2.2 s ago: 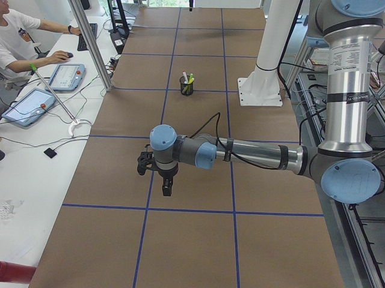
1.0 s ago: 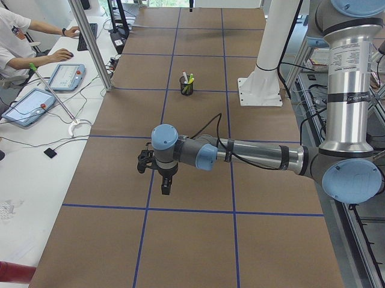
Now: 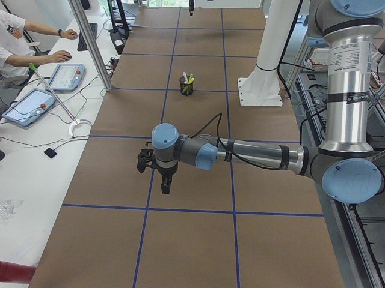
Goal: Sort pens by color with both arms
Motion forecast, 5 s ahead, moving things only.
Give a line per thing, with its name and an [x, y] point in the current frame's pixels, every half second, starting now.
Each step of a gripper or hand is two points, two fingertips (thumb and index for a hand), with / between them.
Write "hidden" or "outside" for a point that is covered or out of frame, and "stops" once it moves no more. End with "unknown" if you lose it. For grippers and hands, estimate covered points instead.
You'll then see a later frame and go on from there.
robot's right gripper: [192, 16]/[191, 12] [187, 26]/[188, 22] [183, 47]/[186, 43] [185, 64]/[188, 57] [181, 81]/[184, 73] [185, 83]/[186, 75] [186, 85]/[186, 77] [187, 86]/[186, 78] stops

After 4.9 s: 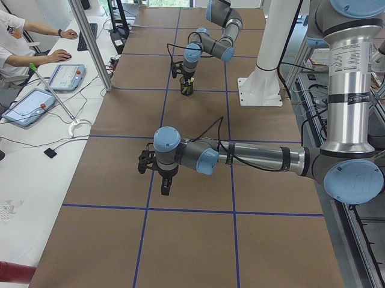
blue pen: hidden hidden hidden [181, 78] [171, 66] [156, 65] [142, 64] [138, 66] [142, 72] [145, 78] [147, 80]
robot's left gripper: [167, 192]/[171, 173] [167, 192]/[171, 172] [167, 192]/[171, 172] [167, 192]/[171, 173] [167, 192]/[171, 173] [167, 191]/[171, 172] [167, 191]/[171, 172] [167, 191]/[171, 172] [167, 192]/[171, 173] [167, 192]/[171, 172] [159, 165]/[161, 148]
robot's right gripper: [187, 86]/[186, 80] [186, 86]/[185, 81] [186, 84]/[185, 82] [181, 75]/[181, 72] [171, 61]/[171, 59] [151, 56]/[151, 54] [140, 57]/[141, 55] [140, 62]/[140, 61] [146, 67]/[146, 66] [148, 69]/[149, 64] [154, 65]/[155, 58]

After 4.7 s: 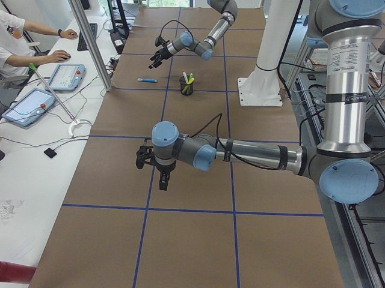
white marker with red cap: [186, 81] [186, 81] [186, 81] [186, 81] [186, 81] [186, 81] [186, 81] [186, 81] [185, 77] [183, 69] [181, 61]
hand on the left: [66, 53]/[71, 56] [66, 53]/[71, 56] [66, 53]/[71, 56] [66, 53]/[71, 56] [66, 53]/[71, 56] [64, 52]/[69, 56] [61, 52]/[64, 55] [58, 51]/[60, 54] [57, 51]/[59, 55] [58, 53]/[61, 56] [59, 55]/[63, 58]
robot's left gripper: [164, 186]/[168, 167] [158, 140]/[158, 124] [167, 96]/[165, 84] [174, 70]/[172, 62] [175, 68]/[174, 62] [183, 74]/[182, 70] [184, 75]/[184, 72] [184, 75]/[184, 73] [184, 75]/[184, 74] [184, 69]/[184, 68] [179, 54]/[179, 53]
robot's right gripper: [150, 68]/[151, 61] [158, 58]/[159, 52] [166, 36]/[166, 32] [172, 29]/[172, 25] stops

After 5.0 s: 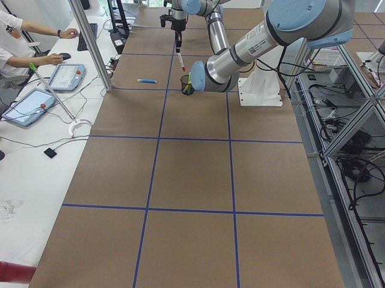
white marker with red cap: [181, 61] [163, 64] [148, 69] [143, 77] [144, 81] [145, 84] stops
robot's left gripper: [178, 54]/[178, 52] [161, 56]/[161, 54] [149, 68]/[149, 66] [145, 75]/[144, 73] [143, 76]/[142, 74] [144, 77]/[144, 73] [148, 72]/[147, 62] [149, 77]/[149, 65] [149, 90]/[150, 78] [149, 98]/[150, 85] [149, 101]/[149, 87]
robot's right gripper: [172, 30]/[173, 25] [172, 30]/[172, 25] [172, 31]/[172, 26] [173, 31]/[173, 27] [173, 32]/[173, 27] [173, 32]/[173, 28] [172, 32]/[173, 28] [168, 40]/[171, 37] [170, 53]/[175, 52] [181, 66]/[187, 64] [190, 74]/[194, 71]

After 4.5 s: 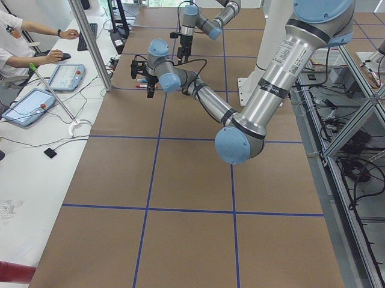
robot's right gripper: [180, 65]/[186, 63] [189, 73]/[193, 71] [191, 76]/[194, 74] [188, 75]/[191, 73] [187, 76]/[190, 74] [187, 76]/[190, 74] [188, 76]/[190, 74] [189, 76]/[190, 75] [189, 76]/[191, 76] [190, 76]/[190, 75] [183, 64]/[184, 63]

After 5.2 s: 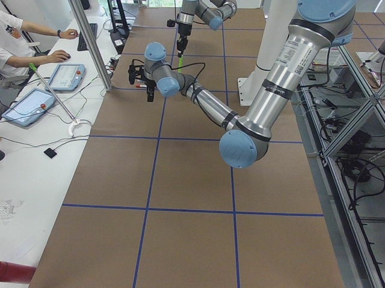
green pen: [180, 64] hidden hidden hidden [138, 83] [138, 84] [139, 87] [141, 96] stops
hand on the right: [76, 37]/[78, 35] [76, 37]/[78, 35] [76, 37]/[78, 35] [76, 37]/[78, 35] [76, 37]/[78, 35] [76, 37]/[78, 35] [76, 37]/[79, 34] [77, 32]/[81, 28] stops
robot's left gripper: [149, 101]/[150, 88] [149, 101]/[149, 88] [149, 100]/[150, 87] [149, 99]/[150, 86] [149, 100]/[150, 86] [149, 100]/[150, 86] [150, 100]/[150, 86] [149, 101]/[150, 87] [149, 101]/[149, 88] [152, 100]/[152, 87] [166, 82]/[163, 72]
robot's right gripper: [180, 59]/[181, 58] [168, 53]/[169, 53] [148, 62]/[150, 62] [140, 75]/[141, 74] [141, 80]/[142, 79] [141, 82]/[143, 81] [142, 83]/[143, 82] [142, 84]/[145, 82] [144, 81]/[146, 79] [151, 61]/[153, 59] [162, 45]/[165, 43]

